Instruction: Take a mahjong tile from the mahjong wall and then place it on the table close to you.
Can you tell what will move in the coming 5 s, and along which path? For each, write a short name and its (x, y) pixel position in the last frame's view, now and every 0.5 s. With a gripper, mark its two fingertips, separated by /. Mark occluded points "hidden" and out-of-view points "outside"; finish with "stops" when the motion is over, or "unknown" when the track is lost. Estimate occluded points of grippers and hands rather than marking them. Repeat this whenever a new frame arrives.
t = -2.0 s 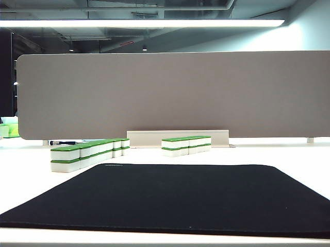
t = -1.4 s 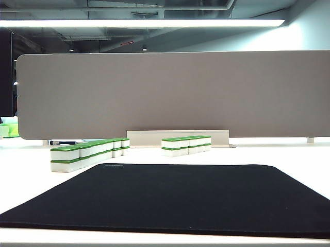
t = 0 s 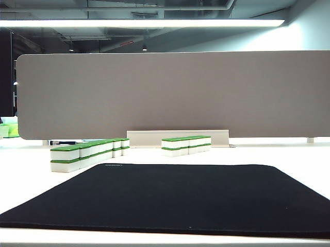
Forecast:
robot's left gripper: outside outside outside (1, 34)/(5, 32) (26, 55)/(31, 53) (53, 82)/(70, 79) (41, 104)/(71, 103) (42, 123)/(71, 121) (45, 145)/(74, 144) (47, 159)/(76, 158) (56, 166)/(78, 168)
robot's right gripper: outside (329, 1)/(329, 1) outside outside outside outside outside (329, 4)/(329, 4) (329, 4)/(329, 4) (329, 4)/(329, 4) outside

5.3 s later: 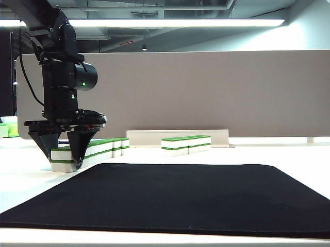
green and white mahjong tile: (65, 153) (56, 155) (64, 152) (107, 139) (161, 133) (195, 154) (199, 164) stops
green and white mahjong tile: (65, 166) (56, 167) (64, 164) (109, 152) (164, 146) (198, 169) (201, 181) stops
robot's left gripper: (57, 166)/(78, 167) (56, 167)/(72, 168) (46, 165)/(63, 166) (83, 146)/(97, 147) (170, 141)/(179, 145) (201, 172)/(209, 177) (202, 181)/(211, 187) (183, 166)/(195, 175) (131, 147)/(146, 153) (91, 135)/(115, 139) (75, 122)/(102, 124)

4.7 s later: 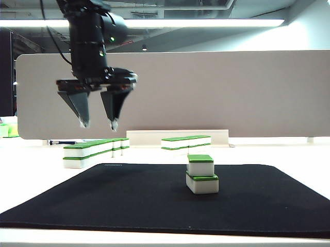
green and white mahjong tile: (77, 151) (77, 151) (77, 151) (77, 151) (75, 151) (78, 152) (78, 152) (79, 152) (79, 143) (88, 136) (116, 135)
green and white mahjong tile: (77, 162) (77, 162) (77, 162) (77, 162) (75, 162) (77, 163) (77, 163) (78, 163) (79, 154) (90, 147) (118, 147)
robot's left gripper: (87, 125)/(113, 127) (75, 120)/(101, 123) (67, 130)/(94, 134) (63, 150)/(89, 154) (66, 161)/(85, 164) (69, 165)/(88, 166) (67, 165)/(86, 166) (71, 163)/(87, 165) (71, 157)/(87, 158) (82, 149)/(98, 147) (110, 150)/(122, 149)
robot's right gripper: outside (328, 3)/(328, 3) (328, 3)/(328, 3) (328, 3)/(328, 3) (329, 5)/(329, 5) stops

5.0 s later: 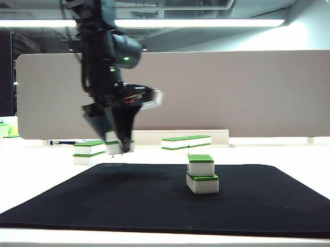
green and white mahjong tile: (118, 135) (153, 139) (161, 160) (174, 163) (173, 168) (170, 166) stops
green and white mahjong tile: (120, 147) (153, 153) (160, 177) (172, 180) (172, 186) (170, 185) stops
robot's left gripper: (113, 150)/(125, 149) (153, 152)/(157, 153) (157, 176)/(160, 179) (170, 180)/(173, 183) (169, 188)/(175, 193) (154, 179)/(161, 188) (137, 168)/(142, 173) (109, 114)/(110, 121) (94, 73)/(95, 76) (86, 46)/(87, 47) outside
robot's right gripper: (329, 5)/(329, 5) (329, 5)/(329, 5) (329, 6)/(329, 6) (329, 6)/(329, 6) (329, 5)/(329, 5) (329, 5)/(329, 5) (329, 5)/(329, 5) outside outside outside outside

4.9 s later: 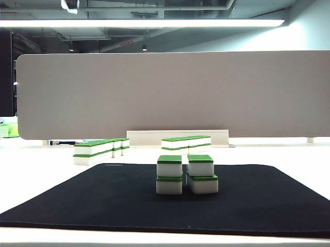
robot's left gripper: (70, 6)/(70, 6) outside outside outside outside outside outside outside stops

